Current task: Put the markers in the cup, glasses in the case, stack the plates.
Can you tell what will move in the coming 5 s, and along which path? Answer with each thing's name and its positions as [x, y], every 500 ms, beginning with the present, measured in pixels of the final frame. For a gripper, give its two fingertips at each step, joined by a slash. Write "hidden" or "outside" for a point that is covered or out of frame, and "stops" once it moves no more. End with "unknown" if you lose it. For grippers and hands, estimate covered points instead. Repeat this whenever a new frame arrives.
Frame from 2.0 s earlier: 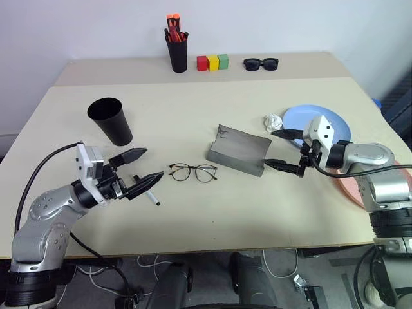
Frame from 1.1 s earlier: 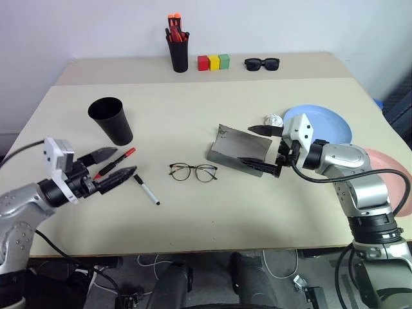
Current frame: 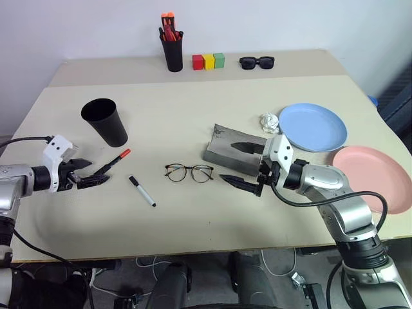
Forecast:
red and black marker: [114, 164] [114, 167] [120, 127] [117, 144] [91, 198] [93, 203] [95, 207] [101, 194] [121, 117] [78, 51] [81, 67]
left gripper: [92, 163]/[110, 177] [111, 170]/[112, 173] [118, 134]/[120, 137] [115, 151]/[117, 154] [90, 203]/[91, 206] [94, 205]/[95, 207] [97, 206]/[98, 209] [103, 193]/[104, 195] [120, 120]/[123, 123] [77, 54]/[82, 57] [80, 70]/[85, 72]
right gripper: [230, 145]/[218, 175] [232, 147]/[220, 177] [232, 144]/[220, 174] [232, 143]/[220, 173] [233, 147]/[221, 176] [230, 151]/[218, 181] [227, 155]/[215, 185] [225, 156]/[214, 187] [225, 153]/[213, 184] [228, 141]/[216, 171] [229, 138]/[216, 167]

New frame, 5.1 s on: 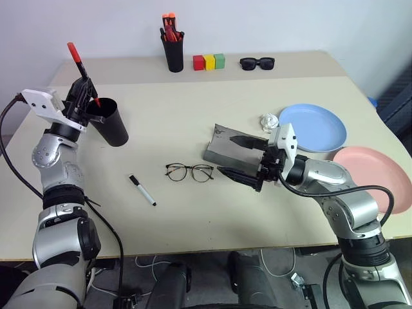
red and black marker: [84, 75] [96, 97] [107, 118] stops
white marker with black cap: [144, 191] [144, 191] [144, 191] [144, 191] [143, 191] [137, 180] [117, 113] [99, 74] [88, 81] [93, 99] hidden
left gripper: [84, 77]/[88, 79] [96, 92]/[116, 99] [108, 117]/[143, 127] [111, 168]/[138, 165] [126, 174]/[144, 173] [130, 158]/[135, 159] [110, 81]/[115, 82] [91, 38]/[96, 40] [77, 48]/[84, 50] [79, 61]/[95, 65] [99, 69]/[126, 84]
right gripper: [229, 138]/[216, 167] [230, 138]/[217, 168] [230, 139]/[217, 168] [226, 140]/[214, 169] [224, 139]/[212, 169] [225, 139]/[213, 169] [225, 138]/[213, 168] [226, 136]/[214, 165] [229, 131]/[216, 159] [231, 125]/[218, 152] [233, 124]/[219, 153]

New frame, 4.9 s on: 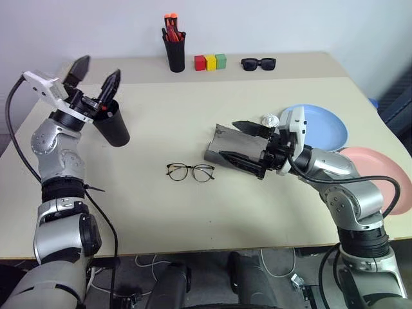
grey glasses case: [236, 150] [236, 150] [236, 150] [236, 150] [236, 150] [239, 151] [244, 154] [246, 169] [238, 174] stops
left gripper: [89, 55]/[119, 70] [141, 122]/[152, 144] [140, 127]/[152, 148] [151, 131]/[162, 152] [162, 133]/[171, 156] [159, 147]/[168, 170] [157, 150]/[169, 173] [160, 149]/[173, 173] [161, 149]/[173, 173] [162, 149]/[174, 170] [162, 148]/[175, 166]
right gripper: [232, 123]/[218, 152] [238, 131]/[223, 156] [234, 135]/[220, 157] [234, 138]/[220, 160] [234, 144]/[221, 165] [233, 153]/[224, 167] [239, 161]/[236, 165] [248, 184]/[245, 189] [240, 192]/[238, 197] [237, 173]/[235, 185] [238, 152]/[236, 172]

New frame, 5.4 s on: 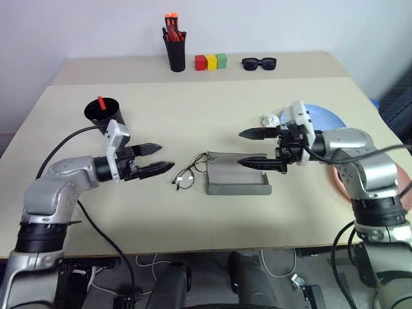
round-framed eyeglasses: [192, 171] [192, 171] [188, 171] [167, 167] [199, 161] [233, 163] [242, 170] stops
left gripper: [162, 147]/[175, 164] [187, 158]/[199, 170] [191, 164]/[199, 171] [172, 161]/[175, 165] [204, 156]/[207, 159] [239, 158]/[241, 162] [246, 157]/[250, 165] [239, 138]/[247, 155] [217, 118]/[221, 124] [218, 129]/[220, 132] [218, 123]/[220, 126]
right gripper: [238, 135]/[236, 162] [247, 144]/[241, 170] [250, 142]/[240, 168] [247, 143]/[237, 169] [260, 148]/[252, 174] [272, 151]/[263, 177] [275, 147]/[264, 173] [273, 139]/[261, 164] [269, 131]/[256, 155] [268, 130]/[255, 154] [268, 132]/[265, 139]

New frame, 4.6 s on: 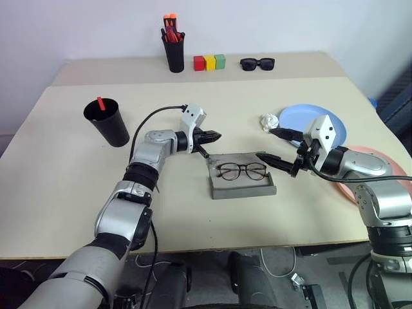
round-framed eyeglasses: [242, 171] [242, 171] [242, 171] [240, 176] [239, 175] [239, 176] [240, 178] [240, 178] [241, 182] hidden hidden
grey glasses case: [241, 176] [241, 176] [241, 176] [239, 180] [238, 179] [238, 179] [238, 179] [238, 179] [240, 185] stops
left gripper: [220, 133]/[221, 136] [218, 120]/[220, 123] [189, 135]/[198, 155] [191, 133]/[202, 153] [191, 135]/[200, 155] [190, 143]/[196, 164] stops
right gripper: [268, 131]/[255, 154] [268, 133]/[267, 135] [257, 144]/[257, 147] [257, 153]/[256, 155] [253, 137]/[253, 140] [249, 145]/[249, 147] [248, 148]/[248, 150] [248, 147]/[248, 149] [250, 161]/[250, 164] [252, 171]/[252, 173] [279, 128]/[279, 131]

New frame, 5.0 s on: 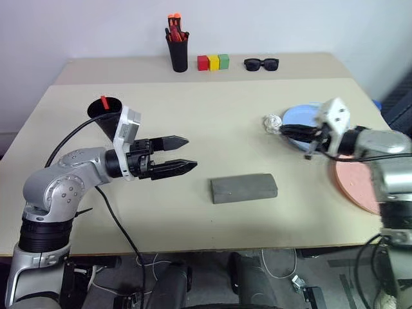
pink plate: [374, 180] [374, 180] [375, 176] [382, 158] [355, 126] [316, 123] [305, 127] [305, 127] [303, 126] [299, 126] [308, 126]
crumpled white paper ball: [270, 123] [270, 123] [270, 123] [270, 123] [270, 123] [267, 123] [263, 123] [260, 121] [265, 121] [287, 126] hidden
left gripper: [189, 141]/[198, 164] [188, 142]/[194, 166] [186, 140]/[191, 165] [185, 138]/[192, 163] [185, 136]/[193, 160] [182, 136]/[191, 160] [182, 136]/[191, 160] [182, 139]/[191, 162] [182, 140]/[191, 163] [182, 138]/[192, 162] [163, 142]/[174, 165]
right gripper: [279, 128]/[279, 131] [324, 153]/[313, 163] [350, 171]/[334, 183] [356, 160]/[350, 167] [329, 136]/[327, 141] [297, 120]/[287, 129] [281, 102]/[260, 117] [262, 110]/[249, 120] [269, 114]/[261, 121] [300, 113]/[286, 119] [247, 118]/[236, 144]

